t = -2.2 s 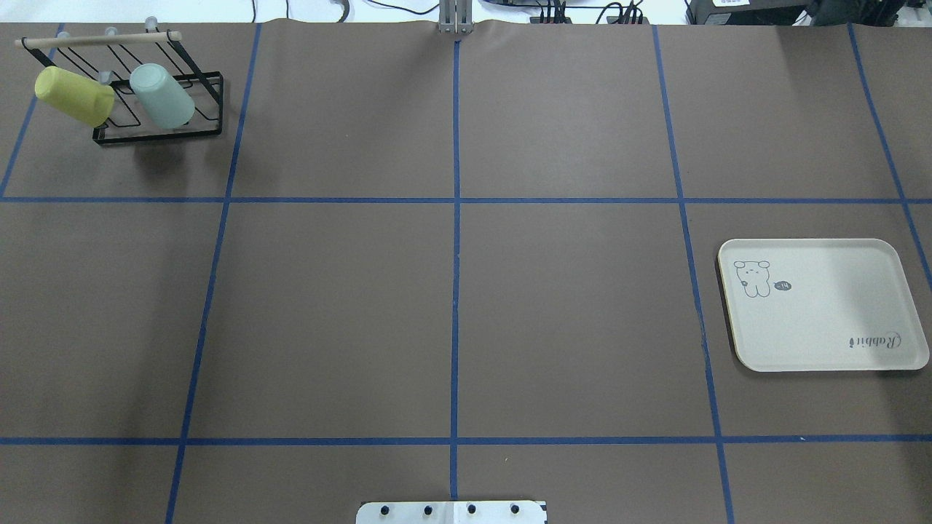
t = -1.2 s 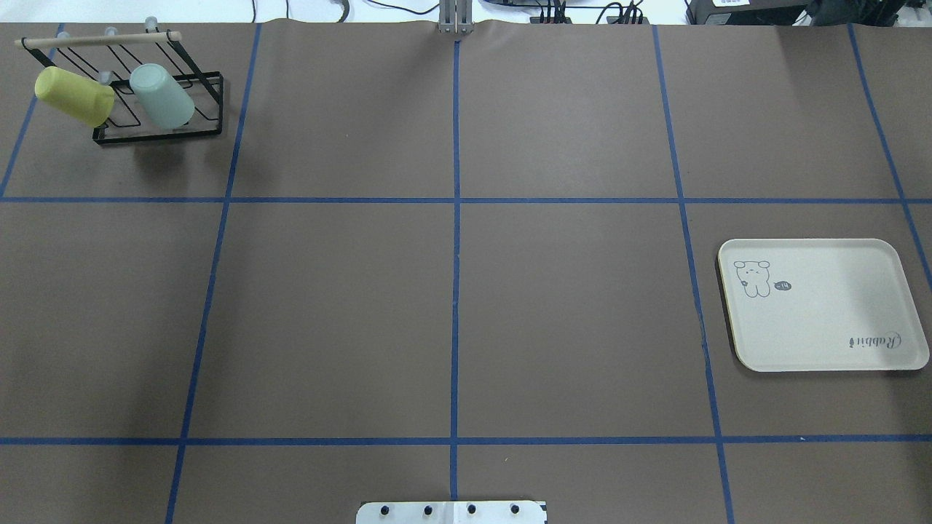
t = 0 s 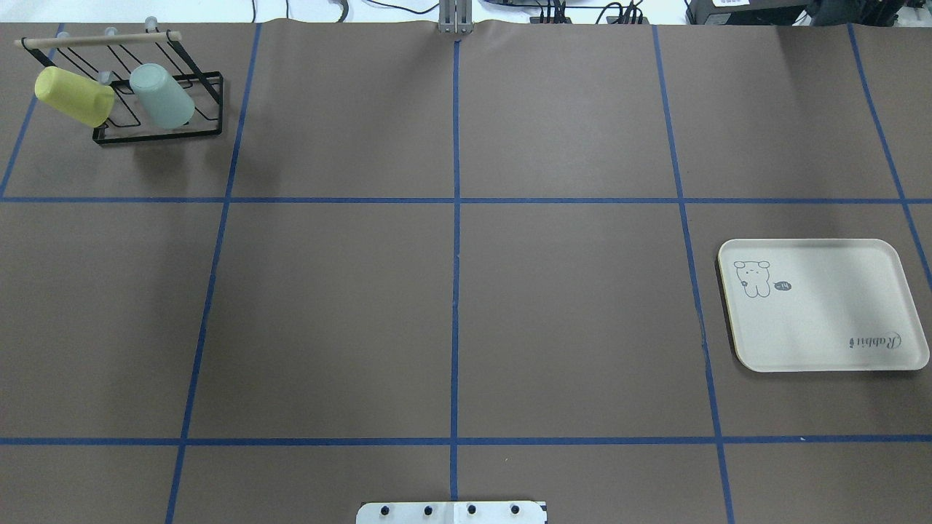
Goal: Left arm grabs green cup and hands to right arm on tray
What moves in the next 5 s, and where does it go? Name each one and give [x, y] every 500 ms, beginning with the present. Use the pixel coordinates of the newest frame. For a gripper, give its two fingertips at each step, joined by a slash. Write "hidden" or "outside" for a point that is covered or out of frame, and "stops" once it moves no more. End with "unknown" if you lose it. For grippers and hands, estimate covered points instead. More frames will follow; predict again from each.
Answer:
pale green cup: [162, 96] [162, 96] [162, 96] [162, 96] [162, 96] [162, 96] [161, 95] [138, 78] [116, 60] [131, 45] [187, 39]
robot's left gripper: outside [57, 52]/[104, 70] [98, 58]/[149, 74] [106, 66]/[158, 83] [109, 63]/[159, 80] [117, 66]/[160, 80] [120, 65]/[156, 77] [97, 41]/[135, 53] [52, 13]/[95, 26] outside/[107, 0] [157, 11]/outside
robot's right gripper: outside [838, 112]/[886, 106] [803, 115]/[852, 110] [801, 117]/[850, 112] [800, 118]/[849, 112] [800, 118]/[849, 112] [800, 117]/[849, 111] [800, 117]/[848, 111] [799, 116]/[848, 110] [766, 107]/[811, 103] [722, 83]/[757, 92]

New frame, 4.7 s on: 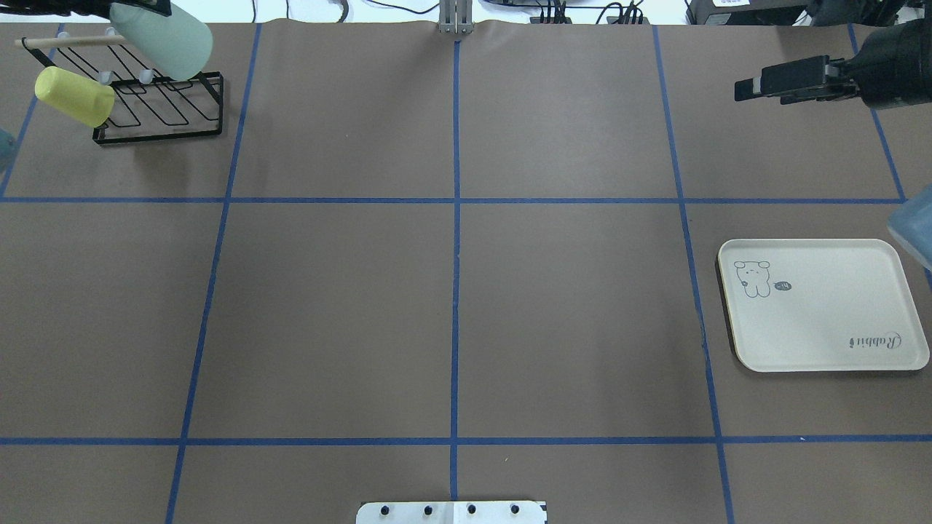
pale green cup: [165, 38] [209, 41] [329, 67] [399, 82] [425, 110] [436, 138] [446, 167] [451, 177] [458, 183] stops
robot's left gripper: [104, 1]/outside [205, 28]/[242, 9] [283, 51]/[313, 15] [355, 69]/[386, 22] [387, 104]/[418, 56] [399, 141]/[432, 97] [406, 158]/[440, 115] [413, 170]/[448, 128] [417, 178]/[453, 138] stops
robot's right gripper: [738, 93]/[779, 95] [706, 84]/[732, 97] [660, 111]/[657, 131] [595, 134]/[562, 163] [556, 136]/[505, 177] [552, 134]/[498, 178] [551, 125]/[496, 171] [545, 106]/[491, 155] [525, 106]/[485, 145] [520, 111]/[484, 147] [511, 115]/[483, 144]

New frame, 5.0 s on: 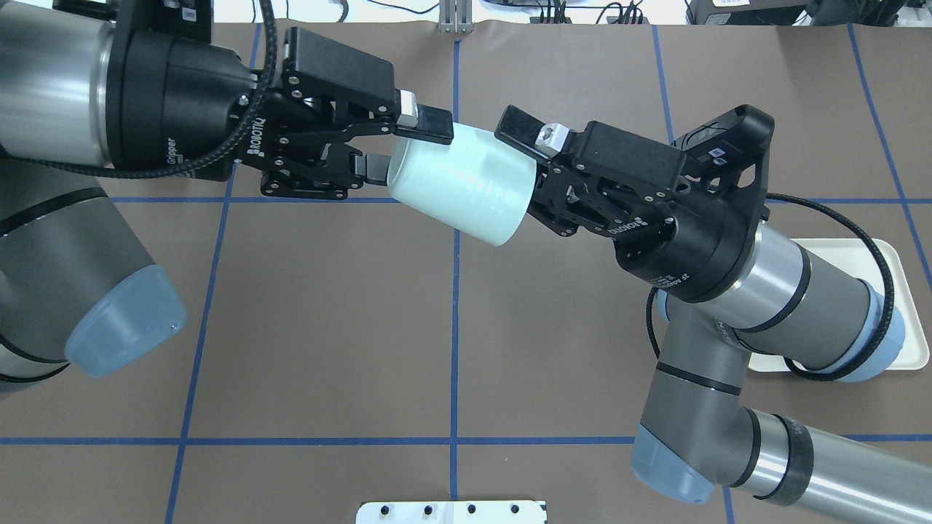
pale green cup: [463, 183] [470, 159] [480, 151] [508, 123] [554, 97] [655, 93] [725, 115] [793, 150] [856, 185] [890, 222] [905, 245]
robot's left gripper: [422, 177]/[458, 136] [416, 175]/[467, 116] [404, 154]/[456, 96] [398, 148]/[449, 94] [371, 156]/[427, 120] [326, 166]/[389, 148] [228, 155]/[295, 157] [49, 144]/[122, 169] outside outside outside
robot's right gripper: [510, 116]/[483, 143] [493, 127]/[490, 131] [502, 120]/[499, 124] [497, 82]/[496, 85] [542, 70]/[543, 73] [652, 65]/[654, 68] [709, 102]/[712, 104] [776, 143]/[780, 143] [840, 198]/[844, 198] [872, 234]/[876, 233] [880, 252]/[884, 251]

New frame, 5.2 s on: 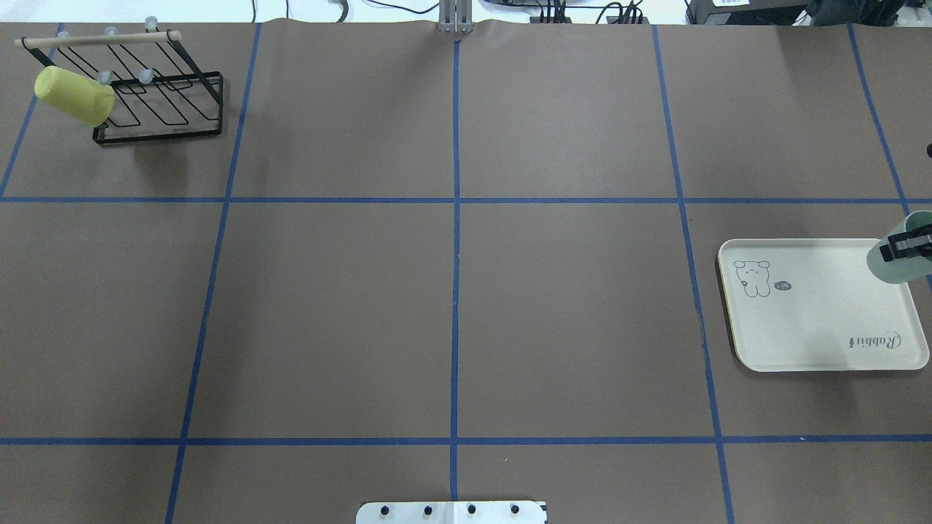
pale green cup: [904, 247] [879, 269] [846, 279] [820, 272] stops
robot's right gripper: [879, 256]/[882, 255] [852, 273]/[854, 273] [812, 284]/[815, 284] [782, 278]/[789, 276] [777, 257]/[821, 248] [855, 229]/[910, 212] outside outside outside stops

